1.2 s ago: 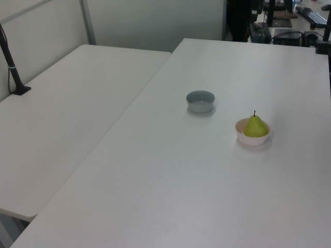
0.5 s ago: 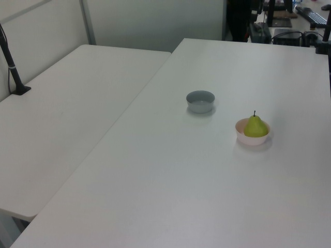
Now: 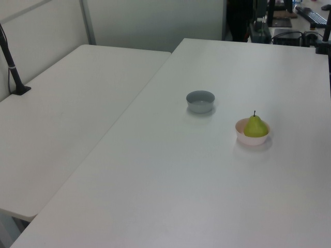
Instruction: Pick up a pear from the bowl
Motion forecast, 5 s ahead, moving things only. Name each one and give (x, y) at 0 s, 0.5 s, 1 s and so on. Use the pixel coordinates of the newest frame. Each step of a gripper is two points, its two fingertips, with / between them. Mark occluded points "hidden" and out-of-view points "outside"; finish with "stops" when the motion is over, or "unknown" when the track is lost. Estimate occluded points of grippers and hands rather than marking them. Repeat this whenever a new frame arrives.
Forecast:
green pear: (255, 129) (255, 129) (255, 129) (255, 129) (255, 129) (256, 129) (256, 119) (255, 101) (254, 63) (251, 47) (252, 35)
gripper: (256, 21)/(258, 28) (254, 44)/(264, 51) (258, 71)/(268, 79) (256, 99)/(263, 112) (253, 111)/(259, 125) (255, 122)/(258, 129) (254, 120)/(258, 128) (255, 95)/(258, 102) (256, 57)/(257, 63) (253, 41)/(253, 47) (253, 29)/(255, 34)

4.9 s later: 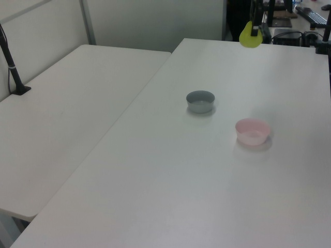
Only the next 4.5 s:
green pear: (251, 36) (255, 33) (244, 50) (241, 63) (240, 70) (239, 71) stops
gripper: (252, 31)/(254, 36) (256, 28)/(259, 33) (246, 45)/(247, 50) (243, 60)/(243, 65) (242, 66)/(242, 71) (242, 67)/(241, 71) (242, 63)/(241, 71) (243, 52)/(243, 60) (259, 31)/(255, 37) (268, 18)/(261, 22)

